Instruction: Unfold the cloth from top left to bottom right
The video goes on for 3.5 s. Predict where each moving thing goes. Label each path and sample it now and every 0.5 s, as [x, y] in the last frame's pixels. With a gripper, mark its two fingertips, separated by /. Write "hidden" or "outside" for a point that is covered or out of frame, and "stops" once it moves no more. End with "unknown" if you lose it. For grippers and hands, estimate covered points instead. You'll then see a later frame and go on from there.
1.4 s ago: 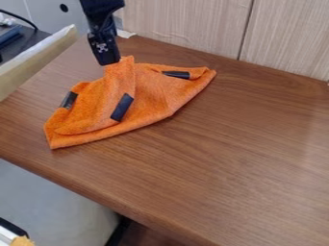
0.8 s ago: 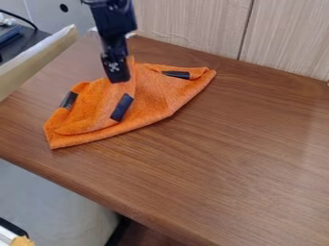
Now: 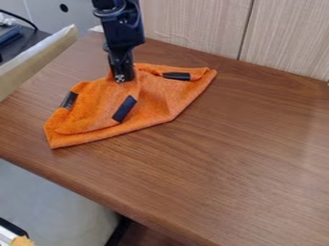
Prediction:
orange cloth with black tape: [127, 103] [135, 107] [142, 111] [150, 116] [151, 123] stops
black robot gripper: [121, 82]/[129, 78] [137, 98]/[146, 93] [153, 114]/[162, 109] [169, 130]/[179, 124] [175, 160]/[187, 153] [181, 173]/[192, 166] [189, 162]/[197, 153] [196, 131]/[204, 122]

